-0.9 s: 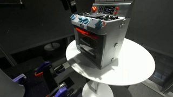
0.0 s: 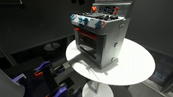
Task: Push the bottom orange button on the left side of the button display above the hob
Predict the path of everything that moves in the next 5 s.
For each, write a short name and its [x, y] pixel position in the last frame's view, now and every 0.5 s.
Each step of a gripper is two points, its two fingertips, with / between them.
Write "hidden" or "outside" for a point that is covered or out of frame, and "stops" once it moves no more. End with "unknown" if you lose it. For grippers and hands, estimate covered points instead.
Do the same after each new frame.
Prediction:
black robot gripper: [74, 3]/[82, 5] [87, 2]/[95, 3] [99, 4]/[108, 6] [108, 8]/[116, 10] [112, 11]/[119, 13] [113, 13]/[120, 14] [114, 13]/[121, 15] [113, 13]/[120, 15] [106, 9]/[115, 10] [99, 4]/[108, 3] [94, 1]/[104, 0]

